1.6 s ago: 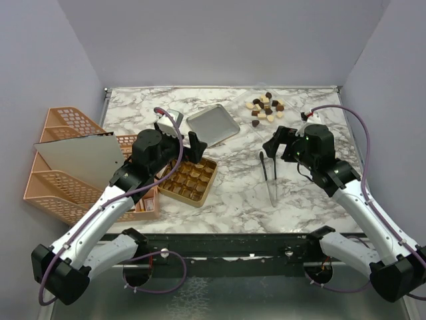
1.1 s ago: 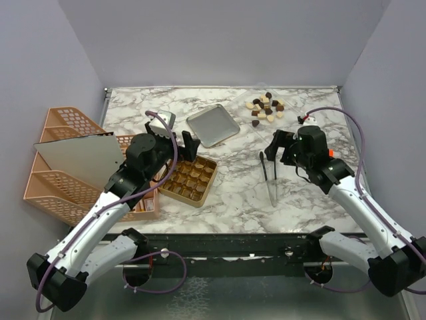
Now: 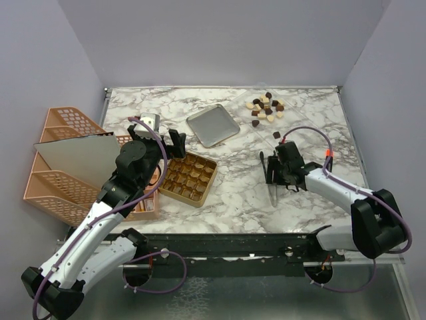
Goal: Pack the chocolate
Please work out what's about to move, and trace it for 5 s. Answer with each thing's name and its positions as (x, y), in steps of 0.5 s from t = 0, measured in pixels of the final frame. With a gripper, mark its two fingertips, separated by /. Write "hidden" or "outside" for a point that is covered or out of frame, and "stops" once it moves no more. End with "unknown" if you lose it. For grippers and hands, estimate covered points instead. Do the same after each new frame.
black-tipped metal tongs: (269, 179) (267, 178) (266, 178) (268, 178) (269, 179) (268, 179) (266, 177) (261, 171) (255, 166) (241, 163) (241, 163)
robot's left gripper: (158, 130)/(184, 133) (158, 130)/(184, 133) (158, 130)/(184, 133) (158, 131)/(184, 134) (158, 131)/(184, 134) (158, 131)/(184, 134) (158, 131)/(184, 134) (158, 131)/(184, 134) (169, 136)/(193, 136) (206, 136)/(224, 135) (217, 143)/(235, 141)
robot's right gripper: (268, 179)/(282, 180) (265, 181)/(278, 181) (269, 173)/(277, 174) (268, 175)/(283, 176) (265, 182)/(280, 183) (263, 181)/(274, 181) (264, 182)/(274, 182) (268, 183)/(273, 183) (251, 172)/(256, 171) (239, 170)/(243, 168) (237, 168)/(242, 167)

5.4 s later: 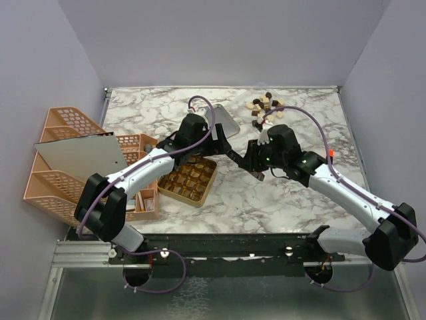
black-tipped metal tongs: (243, 163) (248, 161) (265, 141) (273, 130) (272, 129) (272, 128) (272, 128) (272, 128) (272, 127) (258, 132) (244, 137)
robot's left gripper: (213, 149)/(231, 147) (203, 140)/(224, 141) (173, 139)/(197, 144) (166, 137)/(191, 141) (164, 136)/(190, 140) (164, 136)/(189, 140) (163, 136)/(189, 140) (161, 135)/(187, 139) (149, 135)/(176, 135) (143, 134)/(171, 133) (135, 136)/(162, 133)
robot's right gripper: (240, 164)/(245, 163) (247, 164)/(254, 163) (261, 150)/(269, 149) (275, 142)/(282, 141) (274, 140)/(282, 139) (275, 140)/(283, 140) (274, 141)/(281, 141) (274, 142)/(280, 142) (273, 141)/(278, 141) (273, 141)/(278, 141) (258, 135)/(263, 135)

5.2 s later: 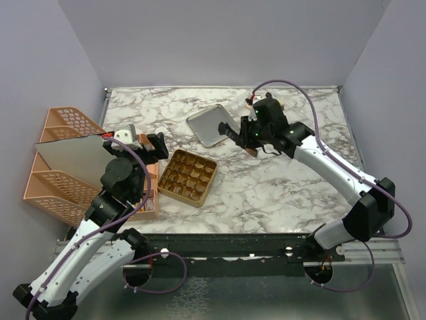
black-tipped metal tongs: (238, 139) (208, 152) (202, 155) (197, 157) (196, 154) (196, 154) (217, 135) (267, 116) (264, 117) (261, 121) (260, 125)
dark square chocolate: (222, 129) (190, 145) (185, 149) (180, 152) (179, 152) (180, 157) stops
robot's right gripper: (238, 142)/(242, 141) (209, 155)/(213, 154) (198, 158)/(202, 157) (197, 160)/(202, 159) (195, 158)/(200, 156) (195, 157)/(201, 155) (217, 139)/(223, 137) (264, 121)/(271, 121) (261, 124)/(268, 124) (259, 128)/(267, 128) (258, 133)/(264, 132)

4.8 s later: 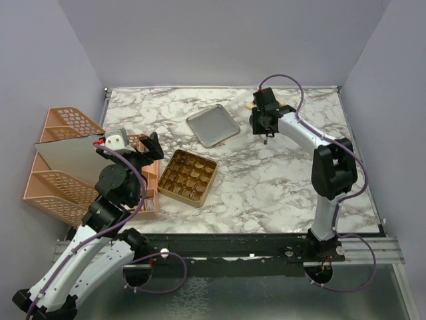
black-tipped metal tongs: (260, 125) (260, 125) (259, 122) (236, 139) (218, 150) (210, 159) (208, 163) (207, 164) (211, 151) (232, 130) (265, 115)
dark rounded chocolate: hidden hidden (250, 111) (223, 128) (201, 140) (192, 149) (190, 154) (190, 158) stops
robot's right gripper: (257, 132)/(265, 131) (258, 133)/(263, 132) (258, 126)/(263, 126) (236, 143)/(241, 142) (218, 154)/(222, 153) (210, 163)/(214, 162) (207, 168)/(212, 166) (206, 168)/(212, 166) (206, 157)/(212, 155) (229, 128)/(236, 126) (271, 118)/(278, 118)

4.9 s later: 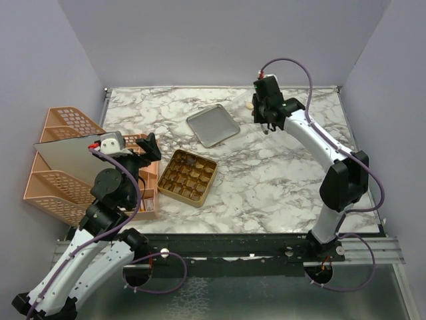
black-tipped metal tongs: (262, 113) (273, 120) (271, 123) (271, 126) (266, 130) (251, 134) (230, 144) (218, 156) (218, 168) stops
robot's right gripper: (259, 117)/(266, 117) (271, 128)/(278, 128) (270, 131)/(277, 131) (270, 134)/(275, 134) (270, 133)/(275, 133) (265, 132)/(269, 132) (231, 147)/(235, 146) (218, 160)/(222, 159) (219, 172)/(223, 170) stops

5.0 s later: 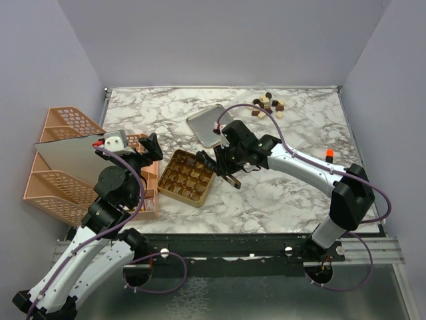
black-tipped metal tongs: (218, 169) (218, 168) (218, 167) (218, 167) (223, 150) (237, 128) (261, 120) (264, 121) (265, 122) (263, 129) (263, 130)
robot's right gripper: (218, 174)/(223, 171) (217, 172)/(222, 170) (217, 172)/(223, 169) (217, 172)/(223, 170) (221, 161)/(228, 158) (242, 127)/(249, 125) (260, 125)/(266, 124) (262, 127)/(269, 126) (263, 129)/(271, 128) (262, 133)/(269, 132) (263, 133)/(268, 132)

